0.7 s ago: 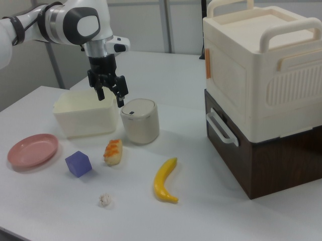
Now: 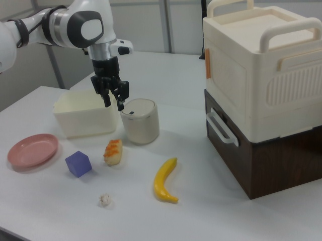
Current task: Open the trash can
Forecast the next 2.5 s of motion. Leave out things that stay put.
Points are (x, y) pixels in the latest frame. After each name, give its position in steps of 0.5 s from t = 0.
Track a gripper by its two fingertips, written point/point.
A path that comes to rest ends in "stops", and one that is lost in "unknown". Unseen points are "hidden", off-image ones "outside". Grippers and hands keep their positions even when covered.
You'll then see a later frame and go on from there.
gripper: (122, 110)/(110, 107) (123, 102)/(123, 102) (138, 107)/(137, 107) (137, 113)/(136, 113) (136, 107)/(136, 107) (129, 103)/(114, 100)

